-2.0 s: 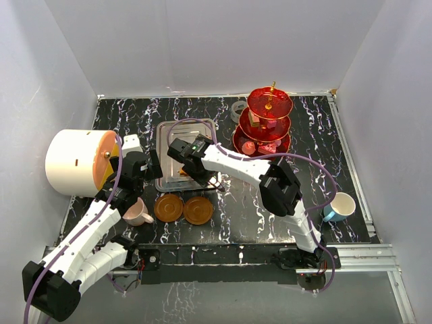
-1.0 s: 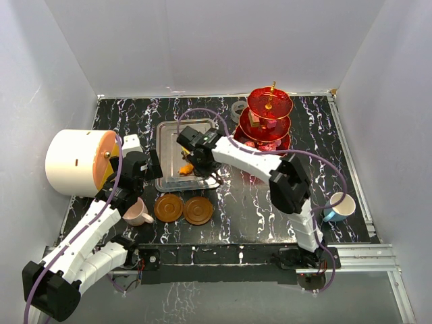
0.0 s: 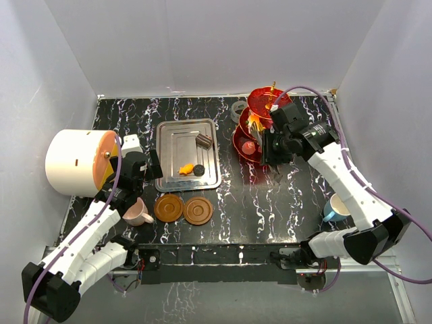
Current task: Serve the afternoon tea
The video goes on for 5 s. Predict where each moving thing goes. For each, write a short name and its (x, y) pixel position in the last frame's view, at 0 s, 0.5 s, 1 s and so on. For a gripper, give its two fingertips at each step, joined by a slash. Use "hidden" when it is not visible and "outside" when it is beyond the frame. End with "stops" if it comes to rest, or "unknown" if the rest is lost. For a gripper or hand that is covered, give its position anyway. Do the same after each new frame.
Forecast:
metal tongs: (264, 149) (270, 155) (273, 153) (274, 151) (274, 150) (274, 144) (277, 153) (279, 157) (276, 161) (255, 163) (229, 161)
yellow cake slice: (254, 122) (262, 130) (263, 128) (261, 128) (259, 127) (257, 123) (256, 131) (256, 127) stops
robot's left gripper: (130, 169)/(155, 164) (130, 169)/(156, 164) (130, 169)/(156, 164) (130, 169)/(156, 164) (130, 169)/(156, 164) (130, 169)/(156, 164) (131, 169)/(156, 164) (131, 169)/(156, 164) (132, 170)/(157, 165) (137, 170)/(161, 164) (171, 161)/(187, 149)
robot's right gripper: (261, 163)/(268, 163) (267, 167)/(274, 167) (266, 163)/(272, 165) (266, 160)/(270, 164) (264, 159)/(269, 163) (264, 150)/(269, 154) (273, 163)/(284, 169) (275, 168)/(284, 172) (273, 174)/(281, 177) (258, 177)/(265, 179) (230, 172)/(238, 171)

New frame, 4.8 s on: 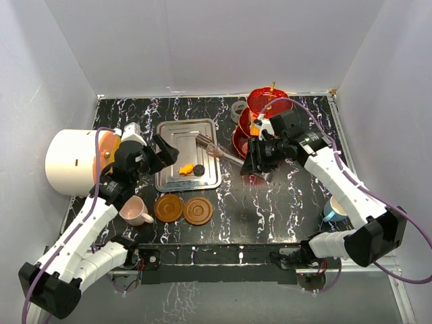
metal tongs: (237, 161) (213, 161) (202, 162) (200, 161) (203, 158) (204, 157) (207, 157) (208, 155) (214, 148) (217, 152) (216, 155)
robot's left gripper: (158, 160)/(178, 151) (190, 163)/(199, 146) (195, 155)/(196, 151) (192, 156)/(194, 152) (193, 153)/(194, 150) (192, 154)/(194, 151) (181, 166)/(192, 149) (141, 160)/(165, 152) (134, 173)/(159, 169) stops
robot's right gripper: (241, 173)/(248, 172) (214, 172)/(222, 168) (201, 176)/(210, 171) (197, 174)/(210, 170) (194, 177)/(206, 173) (194, 176)/(205, 171) (202, 172)/(212, 169) (208, 167)/(218, 163) (216, 162)/(226, 159) (218, 168)/(227, 165) (213, 175)/(221, 172)

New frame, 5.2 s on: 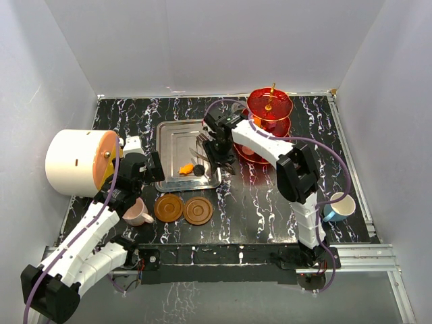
metal tongs: (213, 156) (215, 149) (216, 148) (216, 148) (217, 148) (217, 151) (216, 152) (214, 154) stops
robot's right gripper: (214, 172)/(222, 169) (215, 162)/(224, 160) (217, 167)/(226, 165) (216, 164)/(226, 162) (218, 163)/(228, 161) (219, 168)/(227, 166) (216, 168)/(224, 166) (215, 167)/(224, 166) (210, 169)/(220, 169) (207, 169)/(217, 171) (208, 166)/(216, 169)

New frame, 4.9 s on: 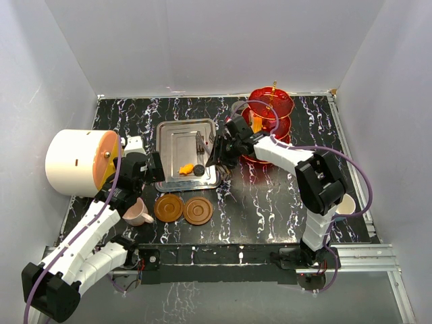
metal tongs: (214, 156) (213, 159) (211, 159) (209, 161) (203, 166) (201, 161) (200, 160) (198, 161) (198, 164) stops
robot's right gripper: (207, 165)/(216, 168) (207, 169)/(215, 171) (207, 172)/(215, 174) (205, 175)/(211, 176) (199, 180)/(205, 181) (197, 173)/(204, 174) (194, 172)/(203, 174) (190, 172)/(199, 175) (188, 173)/(197, 176) (192, 175)/(200, 177) (195, 176)/(201, 177)

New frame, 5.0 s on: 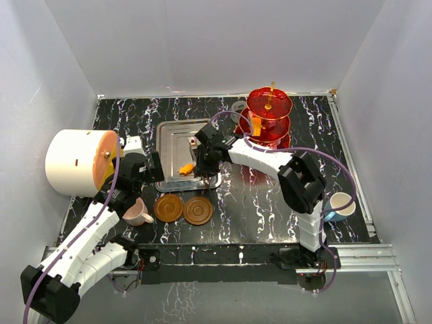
metal tongs: (200, 163) (223, 159) (269, 160) (280, 155) (284, 151) (283, 151) (283, 153) (275, 162) (261, 167) (241, 174) (223, 183)
chocolate cake slice: (193, 144) (210, 137) (257, 138) (270, 133) (274, 129) stops
robot's left gripper: (133, 171)/(159, 168) (134, 172)/(159, 168) (134, 172)/(159, 168) (134, 172)/(159, 168) (134, 172)/(159, 169) (134, 172)/(159, 169) (134, 172)/(159, 169) (131, 173)/(156, 169) (128, 174)/(154, 169) (128, 175)/(153, 170) (123, 173)/(149, 167)
robot's right gripper: (196, 176)/(201, 177) (221, 181)/(226, 181) (264, 175)/(270, 177) (276, 167)/(282, 169) (276, 164)/(281, 166) (274, 162)/(282, 165) (273, 163)/(281, 166) (266, 174)/(273, 176) (254, 182)/(260, 183) (236, 188)/(242, 187) (221, 201)/(228, 199)

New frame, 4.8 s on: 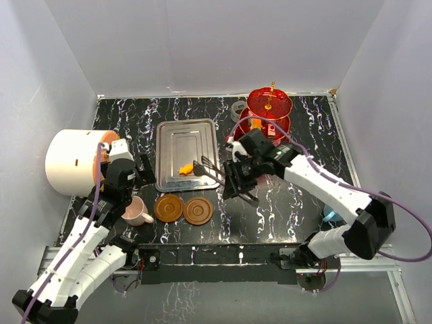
metal tongs: (225, 182) (219, 186) (210, 186) (204, 186) (202, 186) (195, 181) (194, 180) (196, 182) (194, 175) (202, 163) (218, 145)
orange fish-shaped pastry: (186, 169) (186, 169) (186, 169) (187, 168) (186, 165) (182, 165) (181, 166) (182, 165) (180, 159) (186, 145) (202, 122)
robot's right gripper: (224, 197)/(230, 195) (219, 201)/(227, 199) (207, 202)/(214, 200) (205, 203)/(214, 201) (201, 201)/(210, 199) (194, 195)/(204, 193) (194, 194)/(203, 191) (197, 195)/(205, 193) (195, 188)/(201, 186) (197, 184)/(203, 182) (212, 158)/(219, 157)

